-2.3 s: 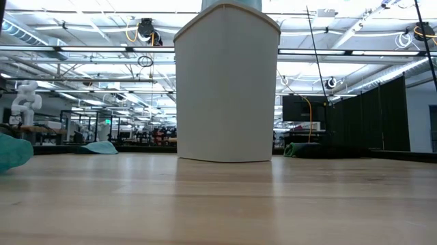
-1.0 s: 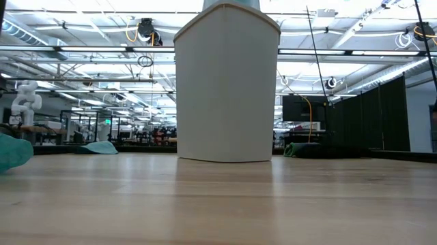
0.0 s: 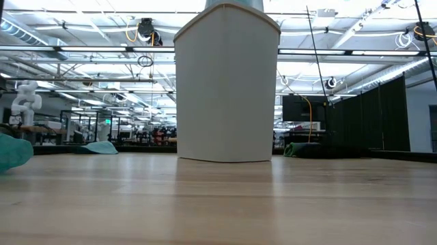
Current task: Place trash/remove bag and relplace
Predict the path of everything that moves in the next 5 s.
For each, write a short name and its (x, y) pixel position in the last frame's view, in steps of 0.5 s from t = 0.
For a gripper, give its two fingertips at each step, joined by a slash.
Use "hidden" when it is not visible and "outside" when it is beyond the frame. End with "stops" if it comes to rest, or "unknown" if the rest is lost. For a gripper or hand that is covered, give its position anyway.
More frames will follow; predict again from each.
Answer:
filled blue trash bag: (231, 54) (234, 53) (234, 53) (234, 53) (234, 53) (234, 53) (234, 53) (215, 38) (191, 20) (167, 1) (185, 2)
robot's right gripper: outside outside outside outside outside outside outside outside outside (243, 11)/(245, 21) (246, 38)/(249, 47)

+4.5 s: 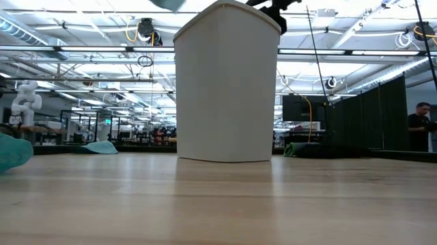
white plastic trash bin: (226, 83) (228, 82) (231, 80) (232, 79) (235, 82) (239, 88) (242, 94) stops
filled blue trash bag: (167, 1) (185, 2) (203, 3) (156, 2) (138, 2) (140, 3) (142, 3) (193, 5) (157, 8) (157, 12) (171, 14)
robot's right gripper: (243, 11)/(245, 21) (246, 38)/(249, 47) (240, 58)/(240, 58) (249, 65)/(249, 65) (280, 75)/(280, 75) (267, 37)/(267, 37) (249, 16)/(249, 16) (246, 12)/(246, 12) (238, 29)/(238, 29) (222, 68)/(222, 68) (216, 75)/(216, 75)

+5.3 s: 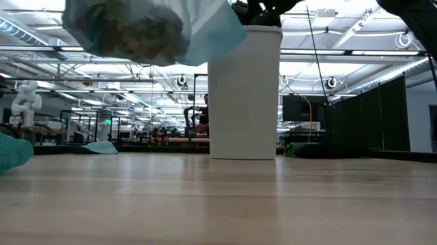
white plastic trash bin: (244, 92) (249, 93) (259, 91) (269, 90) (279, 89) (275, 90) stops
filled blue trash bag: (156, 14) (165, 14) (170, 14) (176, 15) (181, 15) (166, 11) (177, 7) (186, 7) (189, 7) (203, 6) (201, 5)
robot's right gripper: (223, 83)/(223, 83) (260, 110)/(260, 110) (275, 98)/(275, 98) (281, 92)/(281, 92) (292, 82)/(292, 82) (282, 57)/(282, 57) outside outside outside outside outside

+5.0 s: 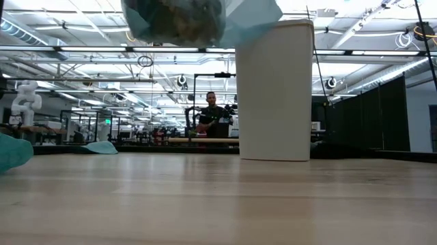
filled blue trash bag: (201, 5) (188, 4) (205, 6) (210, 4) (199, 3) (185, 2) (176, 7) (199, 11) (210, 17) (199, 24) (189, 31)

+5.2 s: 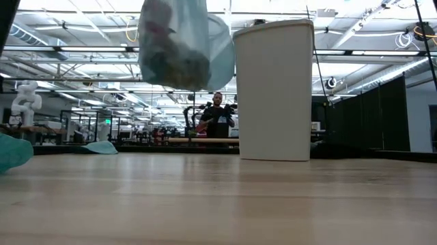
filled blue trash bag: (185, 34) (193, 24) (174, 33) (180, 31) (178, 52) (179, 67) (173, 94) (155, 102) (141, 119) (135, 129) (135, 131)
robot's left gripper: outside outside outside outside outside outside outside (149, 43)/(149, 43) (126, 94)/(126, 94) (109, 118)/(109, 118) (111, 117)/(115, 117)

